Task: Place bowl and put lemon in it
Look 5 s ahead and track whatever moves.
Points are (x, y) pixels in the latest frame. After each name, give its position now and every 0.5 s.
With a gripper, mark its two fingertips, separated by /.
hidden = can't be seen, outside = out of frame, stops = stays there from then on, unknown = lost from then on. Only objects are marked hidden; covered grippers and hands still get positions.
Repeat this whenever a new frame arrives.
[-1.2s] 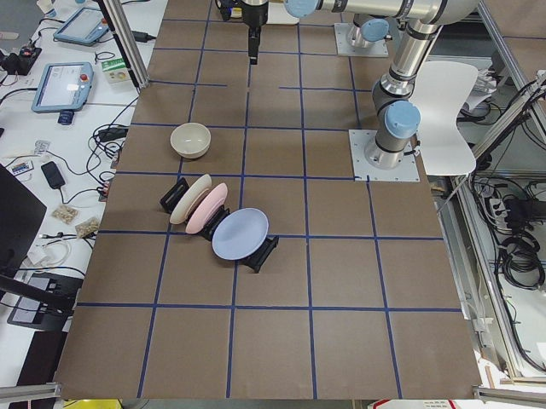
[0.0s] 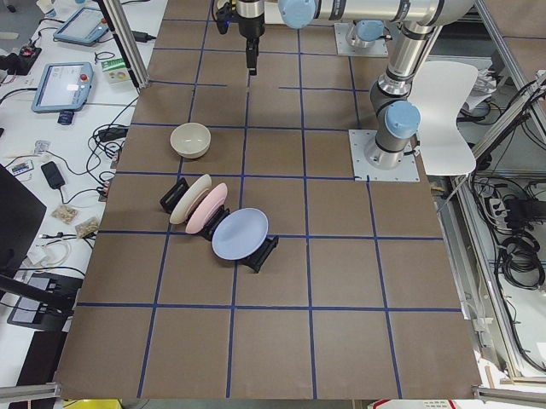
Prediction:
cream bowl: (190, 141) (190, 141) (190, 141) (190, 141) (191, 139) (196, 129) (206, 116) (227, 91) (242, 76) stops
left gripper: (253, 76)/(252, 70) (228, 108)/(226, 102) (204, 141)/(201, 133) (186, 164)/(183, 157) (188, 159)/(183, 156) (192, 148)/(187, 144) (201, 133)/(196, 129) (224, 108)/(220, 105) (240, 92)/(237, 89) (241, 91)/(238, 87) (238, 86)/(236, 81)

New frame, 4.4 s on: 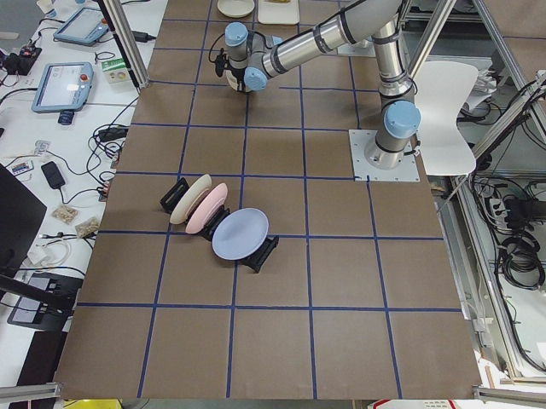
yellow lemon: hidden hidden (243, 19) (242, 39) (242, 63) (244, 72) (245, 78) stops
left gripper: (241, 92)/(238, 89) (239, 88)/(236, 83) (237, 83)/(235, 77) (242, 74)/(240, 68) (248, 67)/(248, 62) stops
right gripper: outside outside (241, 25)/(241, 16) (240, 45)/(240, 36) (239, 70)/(240, 61) (241, 79)/(241, 69) (241, 85)/(241, 75) outside outside outside outside

